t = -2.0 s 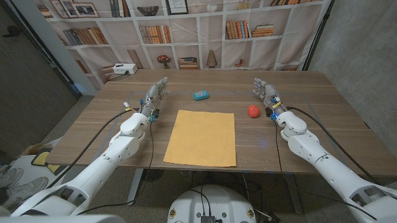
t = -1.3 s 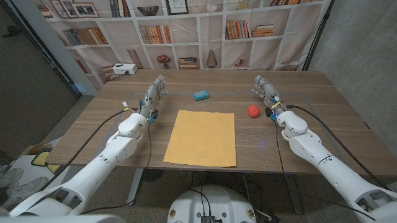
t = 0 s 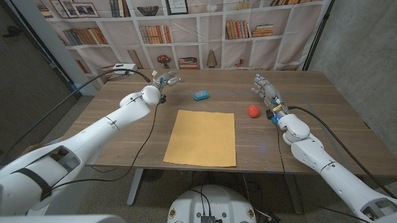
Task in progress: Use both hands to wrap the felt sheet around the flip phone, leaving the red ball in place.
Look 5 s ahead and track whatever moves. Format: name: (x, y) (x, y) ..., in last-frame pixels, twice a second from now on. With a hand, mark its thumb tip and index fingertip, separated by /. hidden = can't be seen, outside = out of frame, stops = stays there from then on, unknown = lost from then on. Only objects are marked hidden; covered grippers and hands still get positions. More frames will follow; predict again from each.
blue flip phone: (200, 95) (200, 95) (200, 95) (200, 95) (200, 95) (200, 95) (200, 95) (201, 95) (203, 94) (202, 92) (202, 87)
left robot hand: (184, 81)/(177, 72) (192, 82)/(185, 73) (199, 87)/(192, 76) (202, 94)/(197, 80) (202, 95)/(200, 81) (202, 96)/(202, 83) (202, 98)/(205, 85) (201, 100)/(205, 88) (200, 100)/(205, 90) (200, 98)/(205, 89) (200, 93)/(205, 83)
right robot hand: (251, 89)/(257, 75) (255, 90)/(261, 76) (257, 90)/(263, 77) (258, 91)/(264, 77) stops

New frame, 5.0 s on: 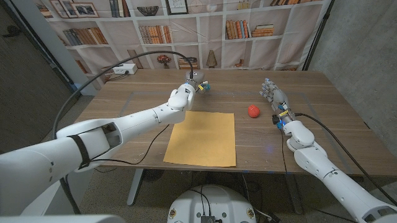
blue flip phone: (202, 87) (204, 89) (207, 94) (209, 104) (210, 116) (205, 126) (203, 131) (203, 133) (202, 129) (202, 126) (202, 124)
left robot hand: (200, 93)/(205, 83) (203, 94)/(207, 84) (207, 101)/(208, 90) (207, 110)/(211, 99) (208, 123)/(212, 110) (204, 133)/(209, 120) (201, 138)/(207, 125) (201, 139)/(207, 127) (200, 135)/(207, 123) (199, 130)/(207, 119) (200, 129)/(208, 118)
right robot hand: (260, 92)/(266, 79) (257, 93)/(262, 79) stops

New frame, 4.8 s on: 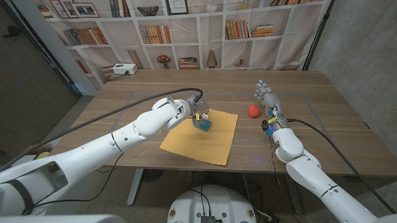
left robot hand: (198, 127)/(207, 116) (202, 132)/(210, 121) (206, 136)/(214, 126) (210, 141)/(217, 131) (207, 144)/(215, 132) (199, 146)/(210, 133) (193, 145)/(202, 131) (186, 144)/(191, 126) (177, 142)/(179, 124) (172, 142)/(172, 125) (170, 143)/(168, 125)
right robot hand: (254, 95)/(260, 81) (254, 96)/(260, 81) (254, 96)/(259, 82) (254, 97)/(259, 83) (255, 98)/(261, 84) (254, 98)/(260, 85) (252, 98)/(258, 85) (250, 98)/(254, 85) (247, 97)/(252, 84) stops

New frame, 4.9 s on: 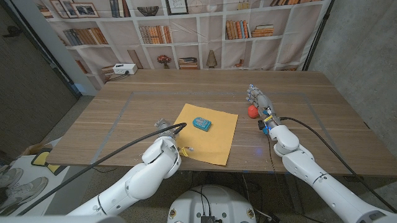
blue flip phone: (202, 124) (201, 123) (200, 123) (208, 116) (212, 113) (216, 111) (222, 108) (223, 108) hidden hidden hidden
yellow felt sheet: (202, 134) (202, 133) (201, 131) (212, 123) (218, 121) (223, 119) (229, 116) (232, 115) (233, 115) stops
left robot hand: (169, 143)/(167, 125) (172, 142)/(169, 124) (174, 140)/(171, 123) (185, 129)/(177, 110) (191, 119)/(183, 95) (197, 114)/(189, 90) (203, 107)/(196, 86) (209, 103)/(202, 83) (216, 98)/(209, 79) (223, 93)/(216, 76) (231, 93)/(225, 76)
right robot hand: (246, 98)/(251, 85) (248, 98)/(252, 85) (249, 98)/(253, 85) (248, 97)/(252, 84) (249, 97)/(253, 84) (249, 97)/(253, 84) (248, 97)/(251, 85) (246, 95)/(247, 84) (243, 94)/(243, 83) (241, 92)/(240, 81) (239, 89)/(238, 77)

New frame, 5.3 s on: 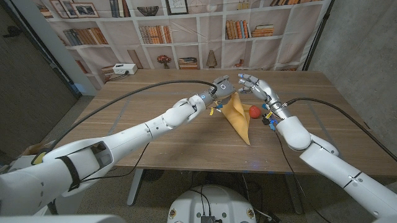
yellow felt sheet: (237, 115) (237, 115) (237, 115) (236, 115) (236, 113) (235, 113) (233, 112) (231, 111) (230, 111) (230, 112) (228, 113)
left robot hand: (234, 92)/(228, 76) (237, 94)/(231, 78) (236, 95)/(231, 80) (237, 97)/(232, 81) (239, 99)/(234, 84) (238, 99)/(233, 84) (236, 99)/(232, 83) (235, 98)/(231, 82) (237, 97)/(232, 79) (237, 97)/(232, 80) (230, 95)/(224, 78)
right robot hand: (238, 90)/(239, 75) (244, 95)/(239, 85) (243, 101)/(239, 87) (244, 105)/(239, 89) (244, 105)/(239, 90) (240, 105)/(237, 92) (237, 104)/(234, 92) (234, 103)/(231, 90) (235, 101)/(231, 88) (238, 101)/(233, 87) (232, 102)/(226, 87)

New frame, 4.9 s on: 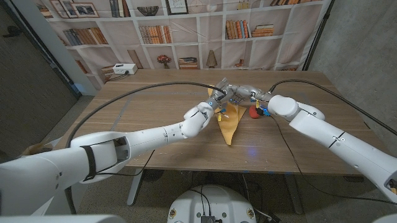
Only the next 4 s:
left robot hand: (231, 96)/(226, 79) (225, 90)/(218, 76) (220, 88)/(208, 75) (227, 57)/(210, 49) (214, 47)/(197, 39) (201, 59)/(188, 48) (188, 71)/(179, 57) (184, 81)/(179, 69) (185, 89)/(183, 80)
right robot hand: (233, 102)/(227, 88) (228, 102)/(221, 85) (225, 104)/(218, 88) (227, 111)/(219, 98) (224, 110)/(216, 96) (223, 108)/(216, 97) (221, 106)/(216, 97) (223, 101)/(219, 93) (225, 94)/(223, 87)

